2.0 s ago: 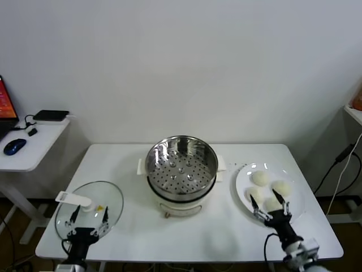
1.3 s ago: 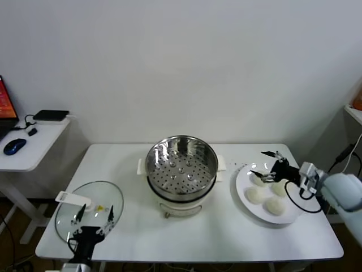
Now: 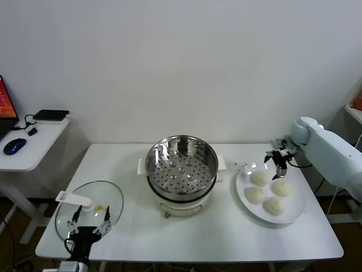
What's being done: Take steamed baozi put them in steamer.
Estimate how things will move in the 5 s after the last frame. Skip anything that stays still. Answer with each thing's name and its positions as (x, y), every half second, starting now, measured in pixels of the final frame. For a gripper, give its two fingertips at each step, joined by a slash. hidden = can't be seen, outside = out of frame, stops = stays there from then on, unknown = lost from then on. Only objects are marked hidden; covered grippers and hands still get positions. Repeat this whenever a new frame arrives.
white baozi: (260, 178) (260, 178) (259, 178) (260, 178) (260, 173) (248, 154) (226, 132) (196, 134) (184, 144) (182, 152) (182, 154)
robot's right gripper: (263, 165)/(271, 182) (259, 170)/(266, 186) (257, 170)/(263, 187) (258, 172)/(264, 186) (258, 165)/(264, 178) (242, 140)/(253, 152) (208, 126)/(224, 134) (178, 136)/(195, 140) (174, 144)/(191, 147) (174, 151)/(190, 153) (172, 151)/(192, 154)

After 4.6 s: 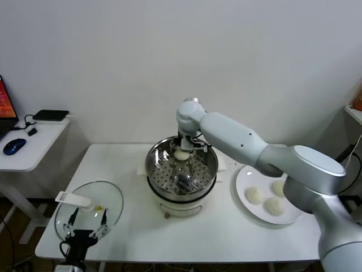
white baozi: (255, 195) (255, 195) (255, 195) (255, 195) (255, 195) (255, 195) (255, 195) (255, 195) (255, 195) (254, 193) (237, 173)
robot's right gripper: (174, 152)/(190, 154) (173, 150)/(192, 153) (180, 142)/(200, 148) (221, 136)/(236, 152) (256, 154)/(265, 172) (259, 173)/(266, 191) (253, 181)/(261, 199) (251, 185)/(258, 203) (253, 188)/(259, 203) (253, 183)/(258, 198) (244, 154)/(248, 169)

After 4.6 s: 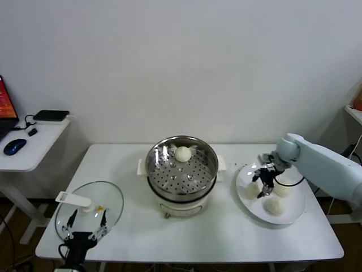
white baozi: (253, 190) (230, 166) (207, 142) (179, 145) (166, 161) (163, 168) stops
robot's right gripper: (253, 177)/(258, 192) (239, 145)/(243, 160) (205, 127)/(208, 143) (174, 141)/(178, 156) (163, 156)/(168, 170) (162, 160)/(167, 175) (165, 156)/(171, 173) (194, 140)/(204, 158) (245, 149)/(256, 168) (271, 175)/(281, 194) (274, 191)/(286, 210)

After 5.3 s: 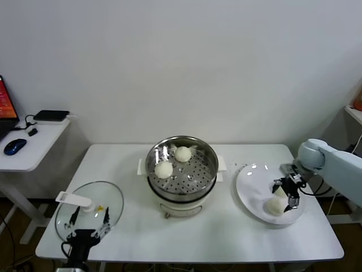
white baozi: (275, 206) (275, 206) (275, 206) (270, 195) (258, 178) (224, 149) (195, 151) (181, 169) (178, 179) (177, 183) (177, 184)
robot's right gripper: (273, 193)/(284, 212) (271, 196)/(282, 214) (270, 197)/(279, 213) (270, 194)/(279, 210) (249, 167)/(262, 181) (211, 141)/(230, 150) (180, 150)/(200, 153) (169, 172)/(189, 172) (169, 182)/(188, 182) (168, 185)/(190, 184) (169, 179)/(192, 179)

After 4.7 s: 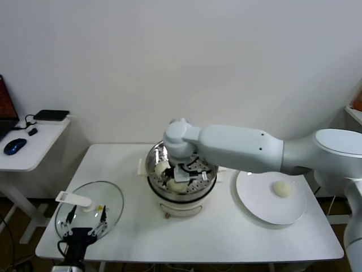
white baozi: (282, 188) (282, 188) (282, 188) (282, 188) (282, 188) (282, 188) (282, 188) (282, 188) (280, 185) (273, 169) (248, 150)
robot's left gripper: (75, 200)/(104, 201) (76, 199)/(105, 200) (79, 195)/(108, 196) (83, 193)/(112, 195) (82, 196)/(110, 198) (81, 199)/(110, 201) stops
robot's right gripper: (167, 185)/(190, 184) (175, 169)/(198, 171) (213, 143)/(231, 159) (264, 147)/(274, 166) (278, 163)/(288, 181) (283, 175)/(293, 193) (281, 178)/(290, 195) (278, 179)/(287, 196) (280, 181)/(287, 195) (276, 169)/(281, 183) (249, 139)/(252, 153)

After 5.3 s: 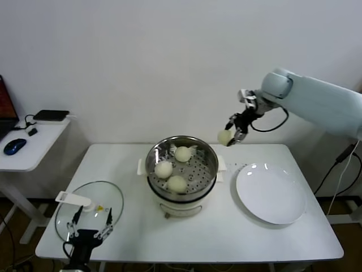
white baozi: (226, 137) (199, 149) (200, 164) (201, 169) stops
robot's left gripper: (82, 201)/(110, 203) (79, 202)/(108, 204) (79, 204)/(108, 206) (79, 204)/(108, 206) (79, 204)/(108, 206) (79, 204)/(108, 206) (82, 200)/(110, 202) (83, 196)/(112, 197) (80, 196)/(109, 198) (77, 197)/(106, 198) (75, 196)/(105, 197)
robot's right gripper: (226, 131)/(229, 146) (199, 142)/(202, 157) (200, 157)/(203, 171) (202, 162)/(206, 176) (199, 159)/(204, 177) (197, 149)/(200, 166) (201, 141)/(201, 161) (216, 122)/(208, 141) (243, 122)/(225, 136) (261, 157)/(240, 164) (265, 184)/(243, 189)

